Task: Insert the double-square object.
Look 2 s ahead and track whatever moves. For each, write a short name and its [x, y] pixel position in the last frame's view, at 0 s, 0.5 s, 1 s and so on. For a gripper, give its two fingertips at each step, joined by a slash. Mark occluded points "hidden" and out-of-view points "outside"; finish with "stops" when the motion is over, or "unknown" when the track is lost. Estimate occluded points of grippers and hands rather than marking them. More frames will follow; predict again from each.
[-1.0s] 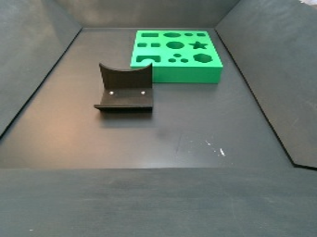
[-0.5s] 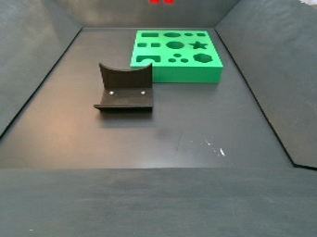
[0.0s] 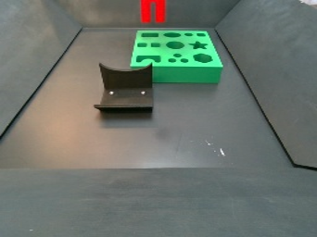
red double-square peg: [153, 2] [151, 17] [149, 25] [147, 27] [149, 32]
robot gripper: outside [136, 16]/[164, 16] [135, 20]/[163, 20] [133, 22]/[161, 21] [135, 27]/[162, 27]

